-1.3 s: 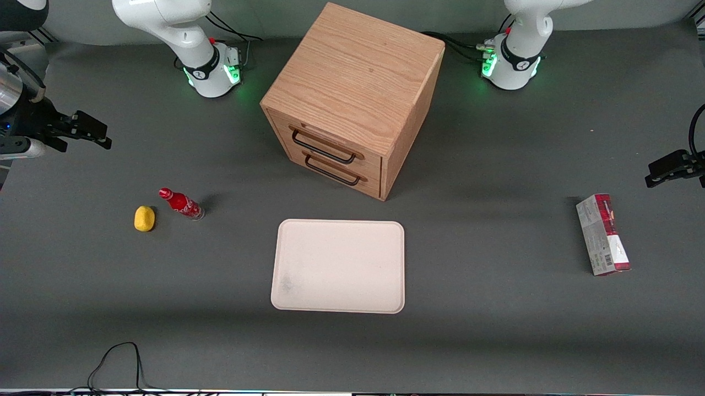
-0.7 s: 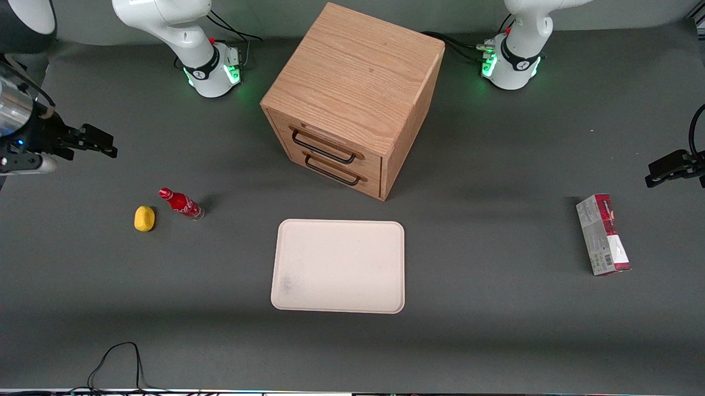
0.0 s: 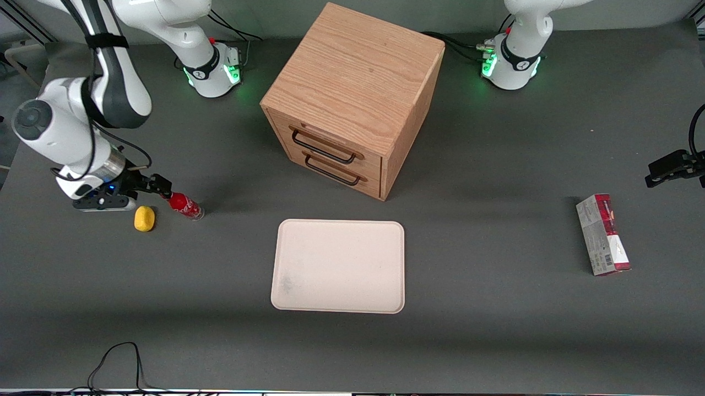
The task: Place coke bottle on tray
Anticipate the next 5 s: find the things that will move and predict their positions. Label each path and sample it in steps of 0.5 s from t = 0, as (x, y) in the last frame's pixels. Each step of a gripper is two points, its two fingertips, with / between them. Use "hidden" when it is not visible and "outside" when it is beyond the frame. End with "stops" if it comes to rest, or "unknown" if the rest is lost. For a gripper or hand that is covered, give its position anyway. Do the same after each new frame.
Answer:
red coke bottle: (183, 205) (183, 205) (183, 205) (183, 205) (172, 209) (171, 219) (239, 260) (285, 286) (286, 293) stops
gripper: (137, 197)/(169, 196) (153, 204)/(182, 203) (157, 201)/(185, 200) (168, 200)/(180, 200) (158, 204)/(171, 203) (137, 211)/(154, 208) (228, 259)/(242, 254) (272, 283)/(285, 279) (268, 289)/(289, 283) (244, 280)/(281, 272) (169, 216)/(207, 212)

